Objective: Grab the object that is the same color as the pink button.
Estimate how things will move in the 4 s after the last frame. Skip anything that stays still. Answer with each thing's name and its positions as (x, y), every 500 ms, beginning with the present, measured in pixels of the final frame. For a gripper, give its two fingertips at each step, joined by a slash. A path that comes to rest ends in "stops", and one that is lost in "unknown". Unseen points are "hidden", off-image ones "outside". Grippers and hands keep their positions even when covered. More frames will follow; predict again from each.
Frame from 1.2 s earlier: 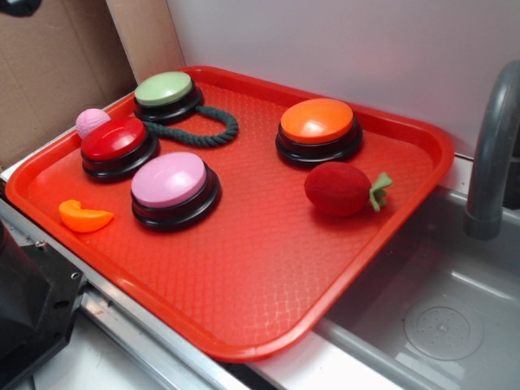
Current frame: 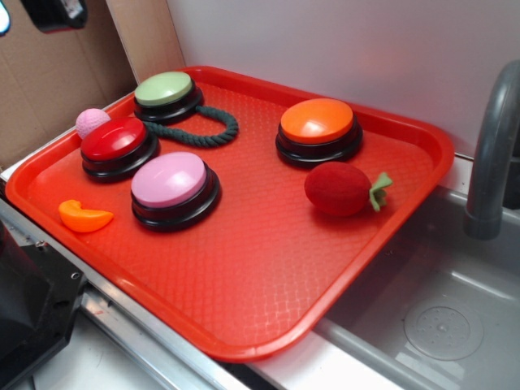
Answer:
pink dimpled ball: (93, 125) (93, 125) (93, 125) (93, 125) (93, 125) (96, 124) (96, 123) (91, 98) (88, 83)
robot's right gripper: (4, 35)/(66, 29) (21, 58)/(86, 43) (36, 89)/(95, 68) (55, 117)/(106, 95) (65, 137)/(112, 114) (70, 144)/(115, 120) (78, 141)/(111, 124) (72, 116)/(103, 103) (95, 76)/(128, 69)

